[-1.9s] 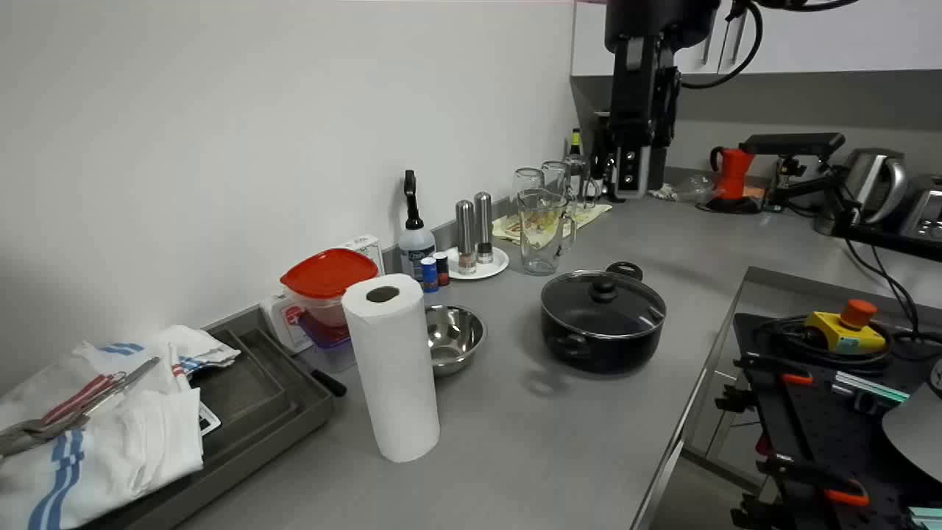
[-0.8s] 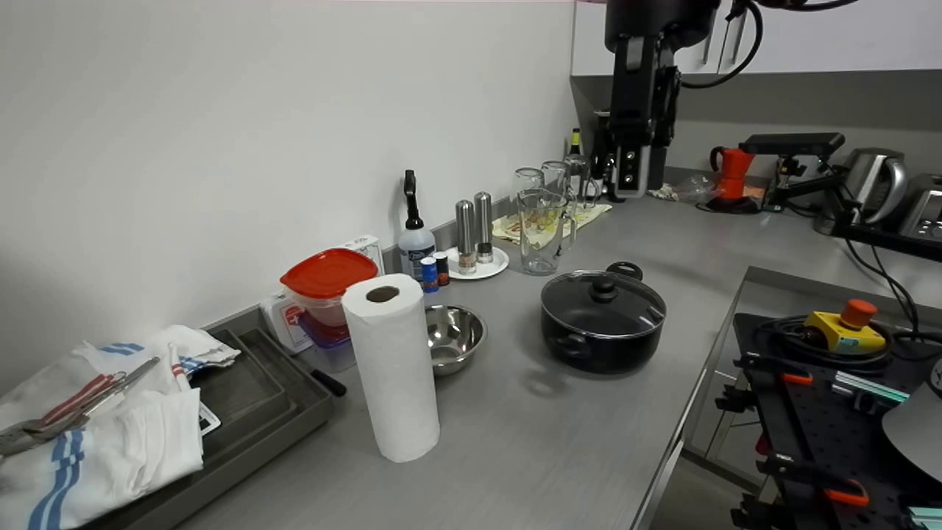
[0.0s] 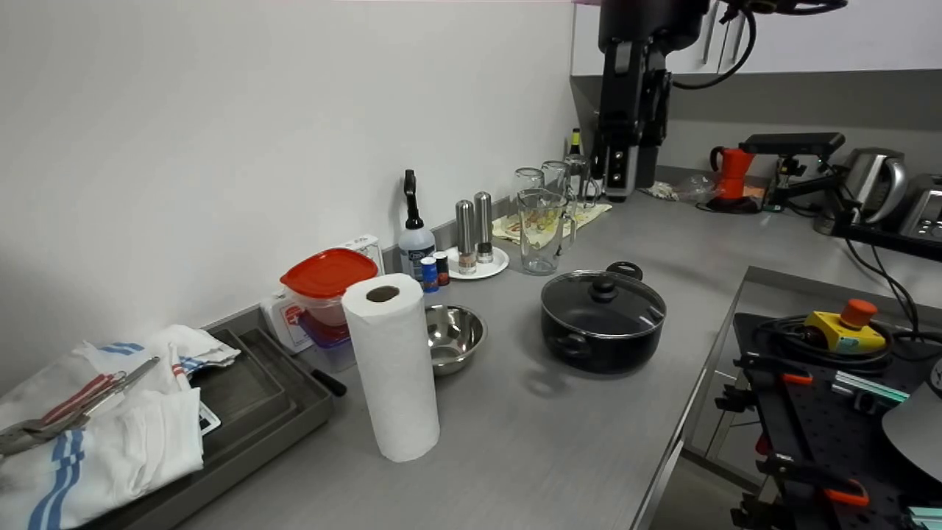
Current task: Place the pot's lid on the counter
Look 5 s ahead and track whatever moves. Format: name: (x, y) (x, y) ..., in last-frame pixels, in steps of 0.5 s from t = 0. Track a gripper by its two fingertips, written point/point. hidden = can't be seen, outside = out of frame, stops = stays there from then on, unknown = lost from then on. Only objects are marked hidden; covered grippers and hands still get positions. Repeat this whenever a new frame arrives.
gripper: (638, 187)/(615, 195) (607, 187)/(574, 192) (607, 193)/(575, 204) (612, 195)/(581, 208) (607, 202)/(576, 213) (600, 212)/(572, 223) (603, 224)/(576, 236) (603, 241)/(575, 252) (605, 259)/(577, 270) (613, 271)/(585, 283) (618, 278)/(590, 290)

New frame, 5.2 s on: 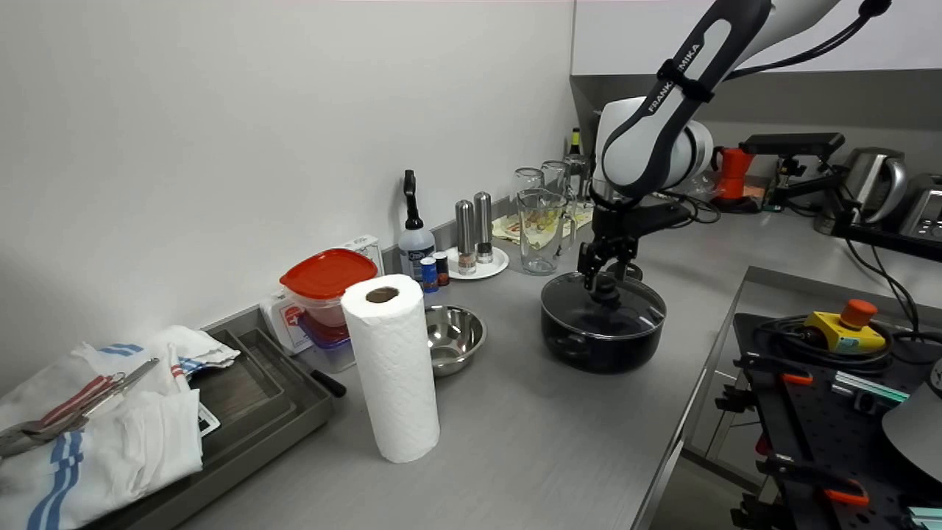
glass pot lid with black knob: (603, 303) (603, 303) (603, 303) (603, 284) (599, 274) (585, 284) (573, 306) (553, 334) (529, 365) (506, 395) (505, 412)
gripper: (618, 279)/(590, 290) (611, 285)/(596, 291) (611, 284)/(596, 291) (611, 266)/(596, 272) (610, 251)/(595, 257) (593, 260)/(579, 269) (579, 279)/(566, 292) (557, 304)/(546, 322) (529, 337)/(519, 359) (509, 360)/(501, 383) (507, 379)/(499, 402)

